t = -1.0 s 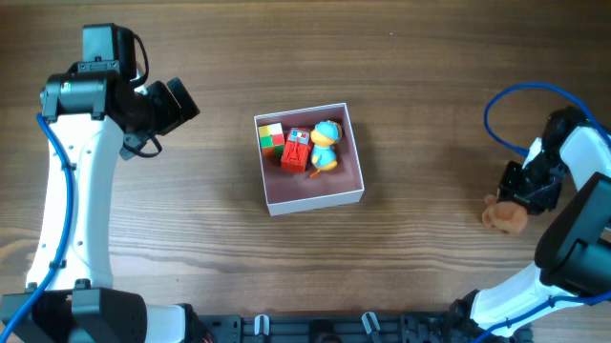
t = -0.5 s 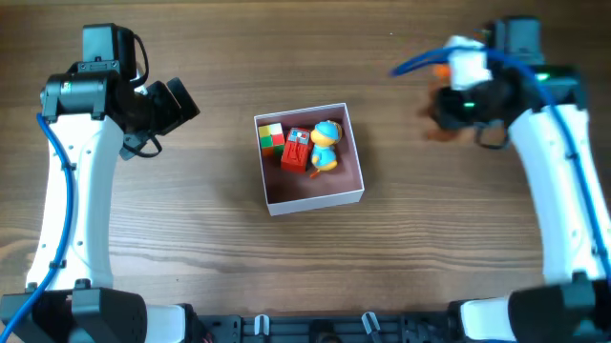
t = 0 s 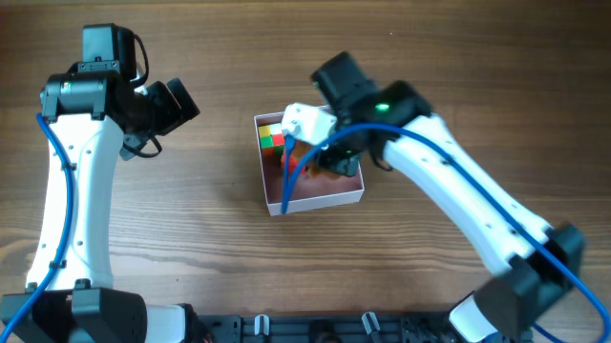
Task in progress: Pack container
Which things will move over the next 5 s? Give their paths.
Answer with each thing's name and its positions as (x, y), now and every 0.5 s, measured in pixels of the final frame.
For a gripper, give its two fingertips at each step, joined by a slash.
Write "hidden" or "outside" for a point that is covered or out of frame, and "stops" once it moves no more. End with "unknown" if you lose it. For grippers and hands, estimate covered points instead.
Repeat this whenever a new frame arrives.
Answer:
brown plush toy: (320, 160) (318, 170) (317, 174) (325, 175) stops
robot's left gripper: (147, 139)/(192, 111) (147, 139)/(192, 111) (147, 139)/(192, 111) (147, 139)/(192, 111) (147, 139)/(192, 111) (147, 139)/(192, 111) (156, 133)/(203, 110) (171, 117)/(223, 105) (154, 186)/(209, 177) (125, 229)/(175, 209) (126, 229)/(175, 209)
robot's right gripper: (319, 163)/(324, 147) (315, 181)/(319, 165) (313, 189)/(322, 157) (311, 187)/(321, 148) (322, 176)/(322, 176) (319, 187)/(320, 186) (331, 100)/(375, 71) (450, 74)/(506, 85) (471, 167)/(530, 181) (481, 199)/(544, 211) (481, 199)/(544, 211)

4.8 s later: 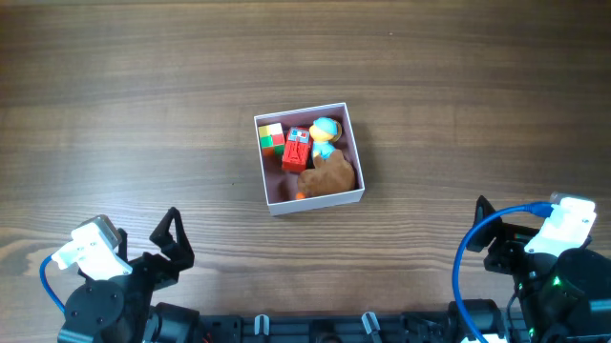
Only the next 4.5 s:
robot's left gripper: (126, 229)/(175, 209) (126, 229)/(175, 209) (126, 229)/(176, 209) (126, 229)/(176, 209) (126, 229)/(176, 209) (117, 239)/(166, 214) (134, 179)/(187, 175) (161, 183)/(209, 181) stops
robot's right gripper: (481, 199)/(544, 211) (486, 203)/(549, 214) (458, 166)/(514, 165) (434, 174)/(484, 174) stops

